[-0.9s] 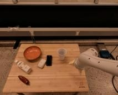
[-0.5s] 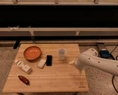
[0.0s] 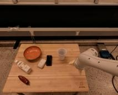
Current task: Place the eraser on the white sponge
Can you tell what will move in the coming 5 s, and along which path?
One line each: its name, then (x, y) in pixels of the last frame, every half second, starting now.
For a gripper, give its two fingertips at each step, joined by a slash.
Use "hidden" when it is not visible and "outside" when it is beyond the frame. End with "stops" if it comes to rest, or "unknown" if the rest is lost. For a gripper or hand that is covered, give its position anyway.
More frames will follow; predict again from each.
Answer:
robot's right gripper: (79, 74)/(68, 65) (79, 74)/(68, 65) (79, 74)/(68, 65) (78, 73)/(67, 65) (68, 68)/(56, 63) (59, 65)/(47, 62) (54, 63)/(43, 62) (53, 61)/(41, 60) (53, 59)/(42, 58) (53, 58)/(43, 57) (51, 59)/(47, 58)

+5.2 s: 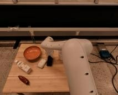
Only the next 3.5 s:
black rectangular eraser: (50, 61) (50, 61) (47, 65) (44, 65) (41, 64) (41, 63) stops
robot's right gripper: (51, 59)/(48, 58) (50, 58)/(50, 58) (47, 62)/(46, 62) (42, 62)/(41, 62) (40, 61)/(39, 61) (43, 60)/(35, 61) (45, 59)/(33, 60) (46, 59)/(34, 60)

